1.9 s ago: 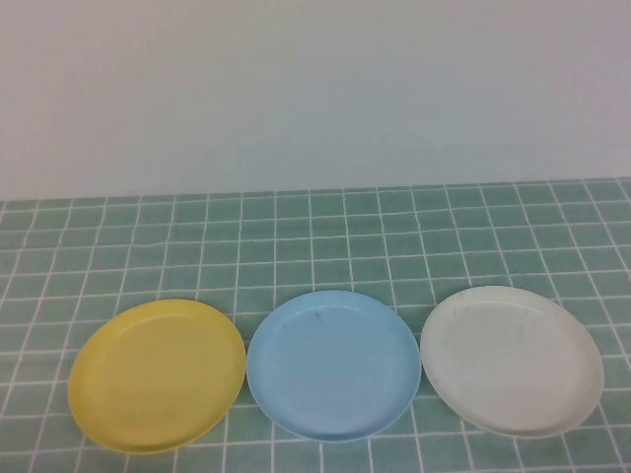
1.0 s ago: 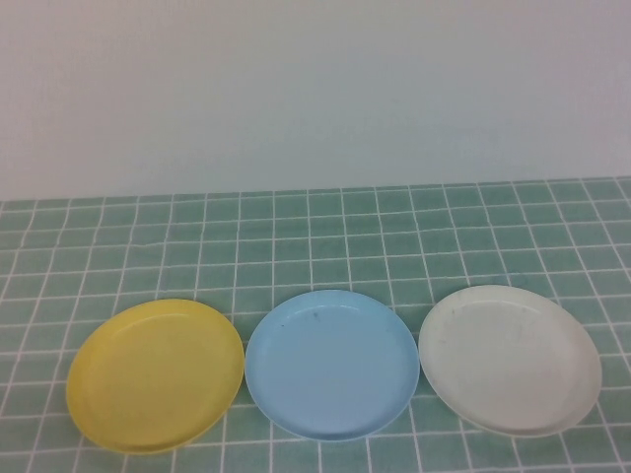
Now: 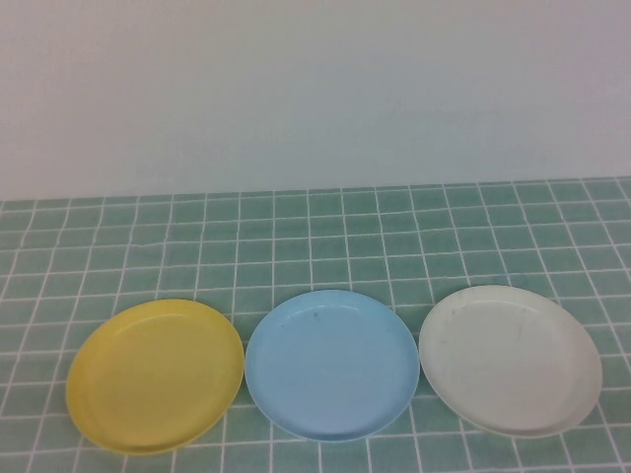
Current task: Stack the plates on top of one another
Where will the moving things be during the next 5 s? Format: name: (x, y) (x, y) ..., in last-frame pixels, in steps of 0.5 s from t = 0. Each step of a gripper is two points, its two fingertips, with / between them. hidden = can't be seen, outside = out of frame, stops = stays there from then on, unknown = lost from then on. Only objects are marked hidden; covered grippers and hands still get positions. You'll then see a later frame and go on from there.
yellow plate: (155, 376) (155, 376) (155, 376) (155, 376) (155, 376) (140, 368) (150, 378) (156, 379) (230, 327) (304, 274) (313, 303)
robot's left gripper: outside outside outside (34, 353)/(45, 351) (49, 357)/(90, 351) (62, 389)/(95, 382) (62, 395)/(92, 388) (74, 388)/(77, 387) (55, 276)/(56, 276) (215, 253)/(216, 253) (256, 294)/(257, 294)

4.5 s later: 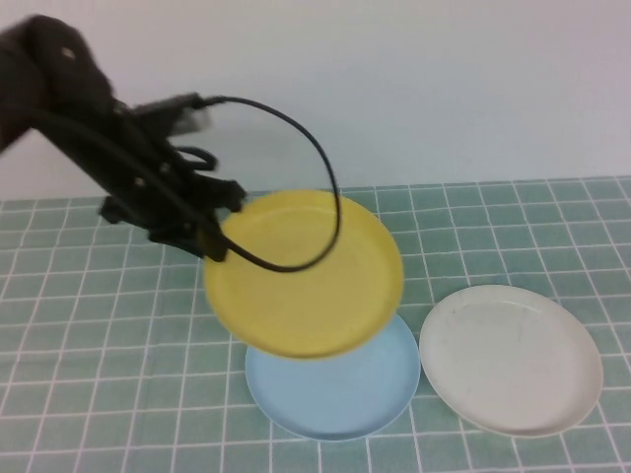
yellow plate: (304, 274) (313, 303) (323, 331) (328, 353) (331, 358) (334, 365) stops
robot's left gripper: (215, 253)/(216, 253) (256, 294)/(257, 294) (254, 307)/(254, 307) (257, 311)/(258, 311) (259, 315)/(261, 316) (250, 314)/(271, 317) (168, 230)/(171, 231) (32, 172)/(32, 172) (15, 311)/(15, 311) outside outside
robot's right gripper: outside outside outside outside outside outside outside outside (620, 354)/outside (585, 352)/(613, 345) (590, 365)/(598, 363)

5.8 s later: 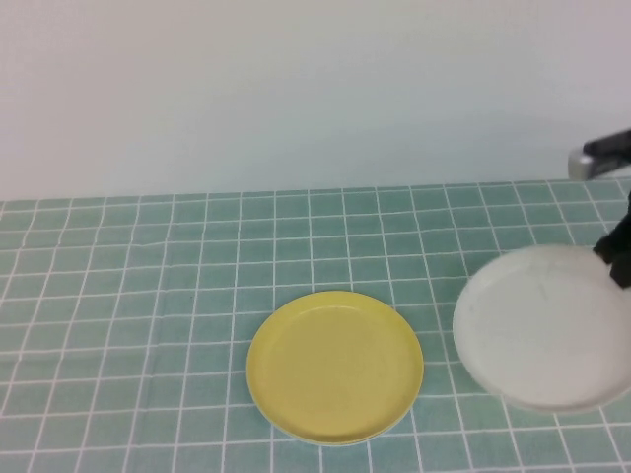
white plate: (550, 328) (443, 333) (336, 338) (339, 357) (331, 366) stops
robot's right gripper: (621, 283)/(622, 283) (493, 210)/(494, 209) (398, 288)/(399, 287) (399, 307)/(400, 307) (389, 321)/(404, 312) (410, 270)/(411, 269) (414, 164)/(414, 164) (484, 48)/(484, 48) outside outside outside

